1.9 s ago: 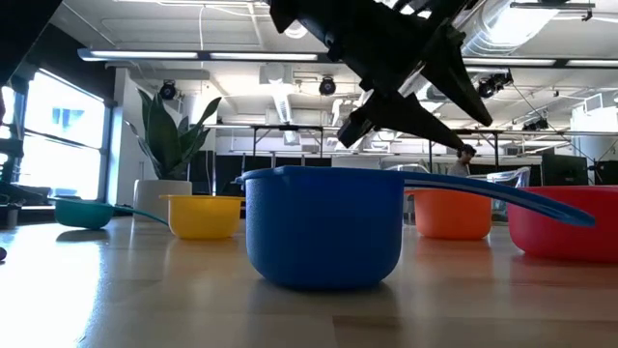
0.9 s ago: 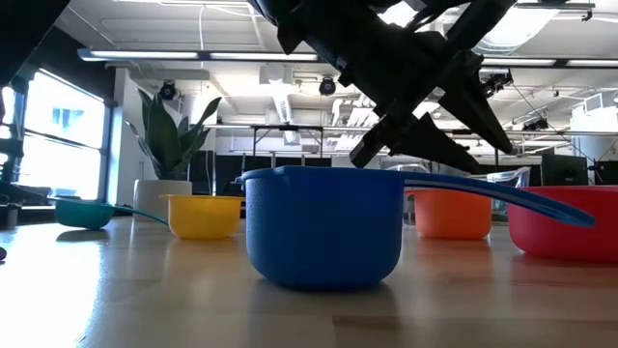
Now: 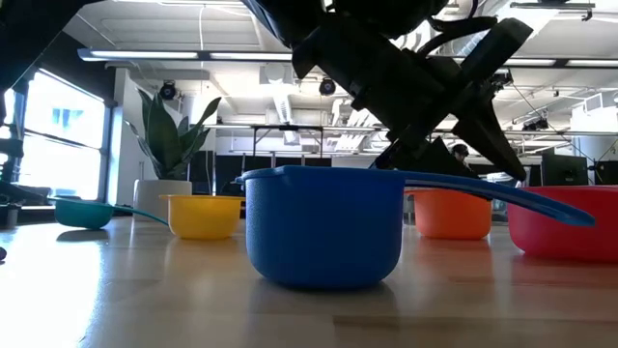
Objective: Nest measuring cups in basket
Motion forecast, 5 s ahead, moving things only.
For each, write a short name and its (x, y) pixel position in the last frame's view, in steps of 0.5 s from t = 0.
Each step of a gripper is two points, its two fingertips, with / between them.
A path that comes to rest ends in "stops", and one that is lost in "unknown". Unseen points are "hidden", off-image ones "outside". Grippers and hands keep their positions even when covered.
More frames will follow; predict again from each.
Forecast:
red measuring cup: (577, 221) (560, 218) (554, 218) (541, 179) (464, 128) (394, 127) (385, 130) (384, 124) (365, 109) (337, 27) (307, 43)
robot's left gripper: (495, 198)/(522, 183) (493, 209)/(521, 195) (493, 222)/(519, 211) (505, 215)/(506, 214) (451, 133)/(451, 132) (396, 134)/(396, 134) (406, 121)/(406, 121) (411, 108)/(410, 108) (384, 102)/(383, 102) (354, 31)/(354, 31) (325, 47)/(325, 47)
robot's right gripper: outside outside outside outside outside outside outside outside outside (432, 52)/(443, 55) (466, 119)/(478, 119)

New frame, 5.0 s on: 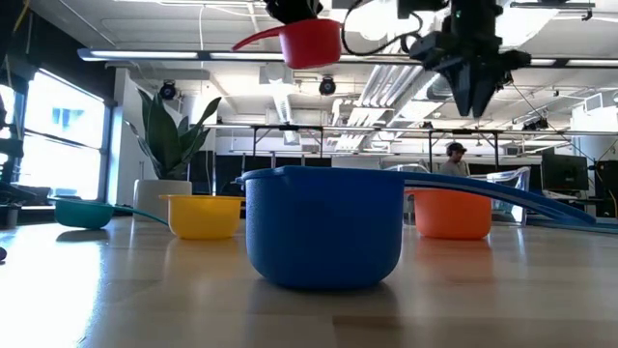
red measuring cup: (307, 43) (307, 42) (308, 41) (309, 40) (311, 40) (316, 47) (342, 85) (396, 94) (410, 139) (404, 155) (401, 166)
orange measuring cup: (451, 212) (450, 212) (449, 212) (442, 212) (426, 212) (412, 212) stops
robot's left gripper: (325, 47)/(325, 47) (326, 46)/(326, 46) (326, 47)/(326, 46) (326, 46)/(326, 46) (327, 46)/(326, 45) (338, 52)/(338, 52) (367, 82)/(367, 82) (419, 79)/(418, 79) (428, 135)/(428, 135) (420, 145)/(420, 146) (424, 150)/(423, 151)
robot's right gripper: (466, 119)/(478, 119) (496, 164)/(510, 164) (500, 204)/(515, 204) (472, 211)/(487, 213) (444, 213)/(459, 217) (429, 143)/(443, 146) (427, 74)/(440, 76) (424, 62)/(436, 64) (430, 64)/(442, 65) stops

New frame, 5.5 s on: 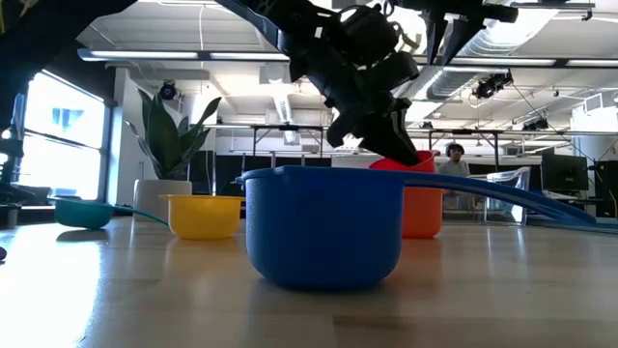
red measuring cup: (398, 179) (396, 180) (396, 191) (396, 207) stops
robot's left gripper: (418, 168)/(418, 169) (416, 170)/(415, 171) (413, 172)/(412, 173) (403, 171)/(401, 176) (356, 143)/(352, 144) (299, 108)/(294, 105) (240, 117)/(235, 112) (205, 104)/(202, 96) (186, 67)/(183, 54) (149, 42)/(143, 22) (117, 23)/outside
robot's right gripper: (430, 64)/(442, 65) (431, 64)/(443, 65) (431, 64)/(443, 65) (430, 64)/(443, 65) (433, 60)/(445, 61) (428, 55)/(440, 58) (412, 36)/(424, 43) (401, 8)/(413, 20) outside outside/(379, 29) (340, 90)/(362, 114)

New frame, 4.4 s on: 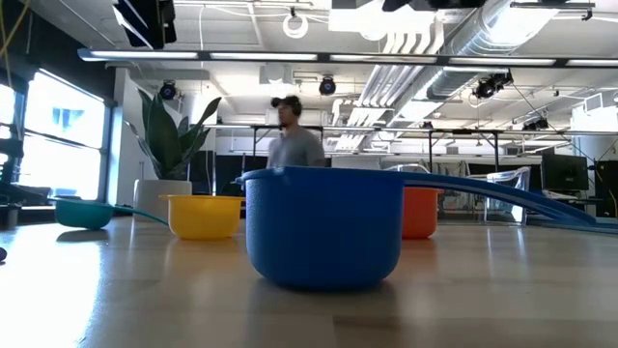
blue measuring cup: (346, 221) (346, 221) (346, 221) (346, 221) (346, 221) (364, 196) (363, 110) (368, 27) (389, 20) (407, 15) (417, 22)
robot's left gripper: (159, 48)/(154, 30) (122, 26)/(111, 3) (109, 17)/outside (110, 17)/outside (112, 15)/outside (120, 17)/outside (120, 17)/outside (145, 21)/(136, 2) (232, 31)/(231, 20) (273, 70)/(273, 65) (308, 143)/(309, 141)
robot's right gripper: outside/(388, 14) (342, 77)/(364, 102) (321, 127)/(345, 148) (339, 189)/(361, 201) (348, 201)/(357, 205) (367, 218)/(367, 218) (354, 128)/(354, 128) (374, 40)/(374, 40) (409, 17)/(409, 17) (425, 36)/(425, 37) (451, 47)/(451, 47)

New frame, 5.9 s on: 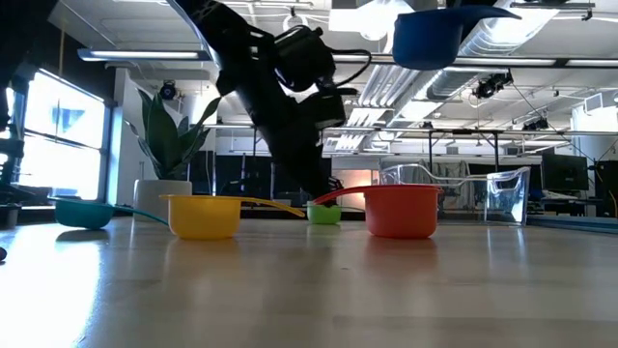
blue measuring cup: (434, 36) (434, 36) (432, 34) (427, 31) (426, 31) (426, 32) (425, 32) (415, 52) (400, 104) (393, 146) (392, 162)
robot's left gripper: (330, 206)/(331, 206) (342, 202)/(343, 201) (364, 188)/(366, 185) (359, 181)/(360, 180) (344, 217)/(347, 219) (364, 216)/(369, 214) (350, 211)/(352, 208) (321, 125)/(319, 119) (288, 76)/(284, 72) (275, 65)/(270, 61) (272, 67)/(267, 64)
robot's right gripper: (452, 47)/(452, 47) (451, 47)/(451, 47) (450, 46)/(450, 46) (444, 44)/(444, 44) (443, 45)/(443, 45) (443, 45)/(443, 45) (445, 44)/(445, 44) (443, 65)/(443, 65) (426, 102)/(426, 102) (419, 147)/(419, 147) (423, 161)/(423, 161)

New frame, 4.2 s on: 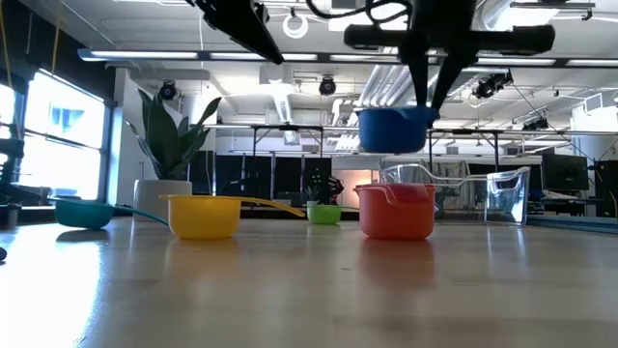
blue measuring cup: (395, 130) (392, 157) (392, 166) (392, 176) (392, 195) stops
robot's left gripper: (282, 62)/(278, 59) (272, 67)/(267, 64) (272, 67)/(267, 64) (272, 68)/(267, 65) (271, 69)/(265, 66) (247, 70)/(242, 69) (189, 70)/(190, 67) (128, 71)/(134, 68) (119, 71)/(126, 69) stops
robot's right gripper: (425, 127)/(425, 127) (421, 150)/(421, 150) (425, 164)/(425, 164) (419, 164)/(424, 165) (417, 163)/(436, 163) (395, 118)/(413, 121) (334, 95)/(345, 102) (267, 68)/(272, 77) (234, 102)/(239, 108) (221, 158)/(226, 162) (218, 193)/(224, 196)

